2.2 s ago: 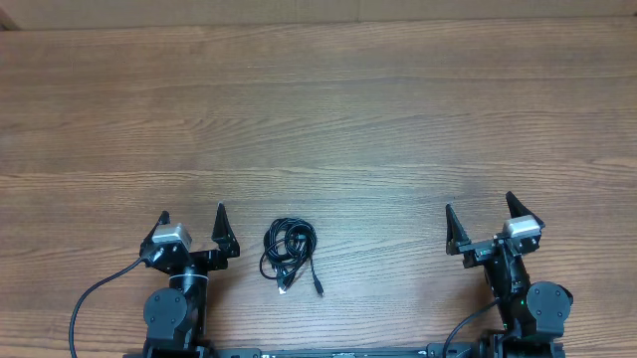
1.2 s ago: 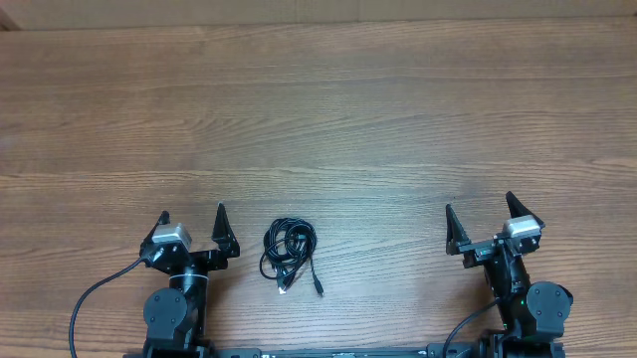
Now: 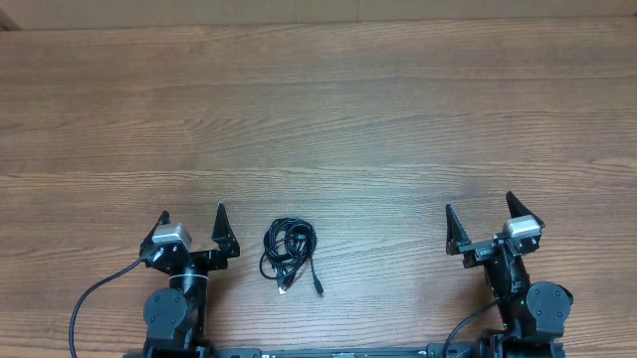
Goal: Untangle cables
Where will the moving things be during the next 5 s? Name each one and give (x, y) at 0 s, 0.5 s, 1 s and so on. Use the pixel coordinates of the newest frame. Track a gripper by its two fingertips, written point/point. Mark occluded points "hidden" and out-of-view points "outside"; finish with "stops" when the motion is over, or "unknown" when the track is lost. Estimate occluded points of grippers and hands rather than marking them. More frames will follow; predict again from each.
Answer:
robot's left gripper: (169, 212)/(220, 206) (169, 212)/(220, 206) (169, 212)/(220, 206) (170, 213)/(221, 206) (166, 225)/(220, 220) (174, 212)/(230, 213) (193, 192)/(247, 201) (224, 200)/(272, 211) (232, 207)/(278, 216) (237, 233)/(282, 237) (234, 246)/(279, 248)

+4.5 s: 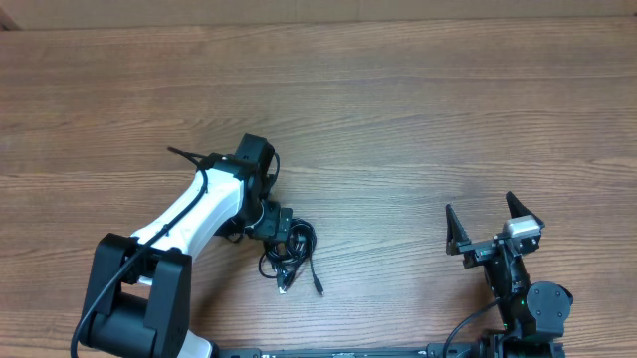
tangled black cable bundle: (290, 250) (292, 248) (292, 245) (292, 242) (293, 241) (293, 241) (295, 241) (297, 236) (300, 231) (321, 199) (343, 168)
robot's left gripper: (237, 233)/(282, 237) (234, 246)/(279, 248) (241, 224)/(285, 226) (241, 223)/(285, 225) (241, 225)/(285, 226) (241, 226)/(283, 235) (243, 223)/(281, 240) (277, 222)/(278, 222) (285, 216)/(286, 216) (313, 163)/(314, 163) (346, 136)/(347, 136)

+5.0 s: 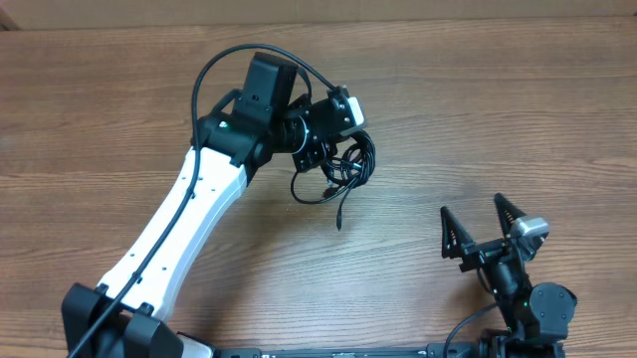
tangled black cable bundle: (343, 168) (371, 194) (396, 207) (414, 201) (426, 208) (430, 211) (428, 211) (427, 211) (429, 210) (432, 210) (439, 214)
robot's left gripper: (346, 136)/(347, 136) (375, 156)/(375, 156) (403, 183)/(403, 183) (424, 173)/(424, 174) (435, 179)/(435, 179) (440, 180)/(440, 180) (436, 183)/(436, 183) (434, 190)/(434, 190) (435, 191)/(435, 192) (436, 195)/(436, 195) (435, 204)/(435, 204)
robot's right gripper: (445, 208)/(492, 196) (449, 237)/(495, 226) (437, 220)/(472, 212) (434, 227)/(453, 218) (446, 216)/(460, 213) (454, 214)/(455, 214) (456, 210)/(456, 210) (458, 201)/(458, 201) (455, 189)/(455, 189) (462, 180)/(462, 180) (465, 169)/(465, 169)

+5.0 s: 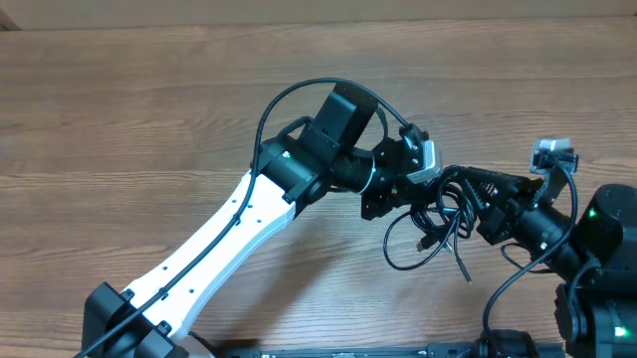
tangled black cable bundle: (439, 211) (441, 254) (441, 255) (430, 227) (419, 200) (419, 203) (418, 198) (420, 198) (424, 202) (426, 195) (428, 174)
robot's left gripper: (436, 203)/(436, 203) (445, 242)/(445, 242) (436, 224)/(436, 224) (412, 178)/(412, 178) (406, 169)/(406, 170) (409, 173)/(409, 173) (409, 168)/(409, 168) (405, 176)/(405, 176) (409, 191)/(409, 191) (411, 181)/(411, 181) (409, 150)/(409, 150)
robot's right gripper: (465, 169)/(465, 169) (483, 147)/(487, 147) (469, 159)/(503, 156) (446, 181)/(477, 174) (446, 185)/(462, 178) (446, 186)/(447, 185) (446, 187)/(446, 187) (448, 173)/(448, 173) (448, 171)/(448, 171) (451, 170)/(451, 170) (448, 193)/(448, 193)

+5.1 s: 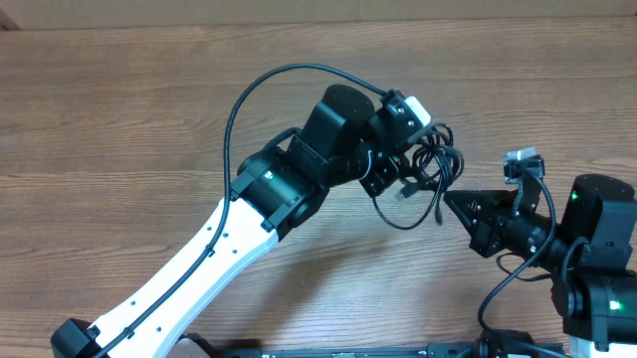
tangled black cable bundle: (428, 168) (423, 166) (417, 166) (418, 193) (431, 191) (440, 193) (444, 201) (448, 209) (437, 192) (428, 169) (440, 161)
robot's left gripper: (409, 142)/(409, 143) (397, 139)/(397, 139) (397, 143)/(397, 143) (414, 166)/(414, 167) (422, 163)/(422, 163) (431, 172)/(431, 172) (440, 193)/(440, 193) (433, 200)/(433, 200) (415, 184)/(415, 184) (400, 150)/(400, 150) (428, 152)/(428, 152)
robot's right gripper: (447, 195)/(447, 195) (433, 200)/(455, 190) (440, 187)/(467, 179) (450, 168)/(482, 162) (448, 181)/(478, 176) (460, 177)/(473, 175) (471, 171)/(497, 170) (502, 165)/(547, 176) (506, 169)/(561, 192) (452, 185)/(495, 195) (436, 194)/(473, 191)

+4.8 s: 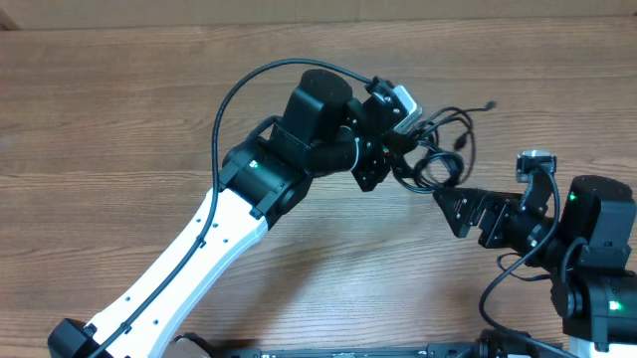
tangled black cable bundle: (435, 155) (448, 171) (459, 175) (457, 176) (451, 178) (447, 180) (446, 181) (458, 177) (460, 175) (460, 173) (451, 166)
robot's left gripper: (414, 143)/(415, 143) (432, 160)/(432, 160) (417, 136)/(440, 188) (417, 149)/(426, 170) (422, 154)/(429, 172) (424, 155)/(433, 178) (428, 164)/(428, 165) (446, 157)/(447, 157) (459, 157)/(459, 157) (462, 146)/(462, 146) (455, 134)/(455, 134)
robot's right gripper: (438, 192)/(477, 194) (442, 189)/(453, 186) (458, 186)/(458, 186) (450, 189)/(450, 189) (445, 190)/(445, 190) (440, 190)/(440, 190) (439, 191)/(439, 191) (452, 190)/(452, 190) (457, 187)/(457, 187) (457, 186)/(457, 186) (449, 190)/(472, 188)

